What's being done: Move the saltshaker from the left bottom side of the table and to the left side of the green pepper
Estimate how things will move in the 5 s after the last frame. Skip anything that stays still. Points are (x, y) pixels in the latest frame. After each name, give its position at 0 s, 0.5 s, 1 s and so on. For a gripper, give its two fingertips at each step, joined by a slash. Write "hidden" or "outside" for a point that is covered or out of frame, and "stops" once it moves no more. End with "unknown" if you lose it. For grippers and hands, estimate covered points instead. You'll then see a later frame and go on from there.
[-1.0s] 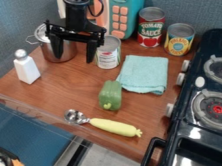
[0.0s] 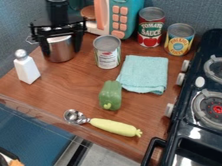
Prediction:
black robot gripper: (47, 56)/(77, 52) (38, 52)/(66, 48) (29, 49)/(55, 45) (22, 51)/(46, 46) (16, 52)/(40, 47) (11, 59)/(35, 55) (8, 60)/(33, 56) (14, 59)/(29, 56) (17, 58)/(33, 55) (16, 60)/(38, 55) (16, 63)/(38, 58)

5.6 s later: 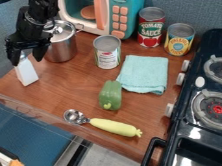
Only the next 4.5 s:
white salt shaker: (26, 69) (35, 69) (43, 68) (62, 64) (71, 65) (67, 74) (62, 83) stops
black robot gripper: (15, 66)/(38, 61) (26, 66)/(45, 62) (37, 67)/(52, 63) (54, 61)/(66, 55) (60, 62)/(72, 54) (53, 71)/(64, 63) (45, 80)/(57, 72) (60, 62)/(78, 56) (70, 52)/(96, 48) (62, 47)/(93, 49)

